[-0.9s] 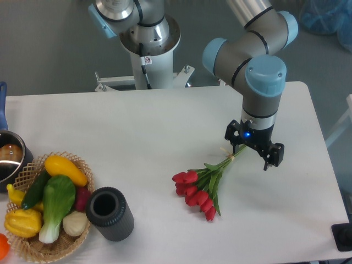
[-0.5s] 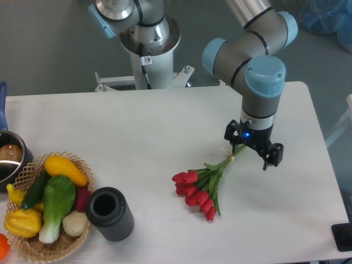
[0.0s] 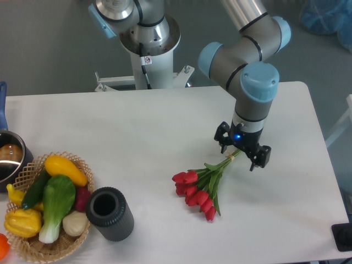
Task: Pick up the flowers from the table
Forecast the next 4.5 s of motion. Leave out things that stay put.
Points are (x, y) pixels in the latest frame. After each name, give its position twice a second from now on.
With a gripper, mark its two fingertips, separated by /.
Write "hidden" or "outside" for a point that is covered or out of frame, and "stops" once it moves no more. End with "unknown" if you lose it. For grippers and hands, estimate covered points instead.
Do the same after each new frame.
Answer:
red tulip bouquet: (211, 179) (211, 179) (211, 179) (211, 179) (211, 179) (216, 179) (222, 180) (223, 182) (224, 182) (226, 183)
gripper: (250, 168)/(224, 152) (240, 170)/(215, 153) (226, 180)/(203, 163) (219, 184)/(196, 167) (207, 176)/(207, 176) (213, 178)/(213, 178) (222, 180)/(222, 180) (222, 181)/(222, 181) (222, 181)/(222, 181) (225, 182)/(225, 182)

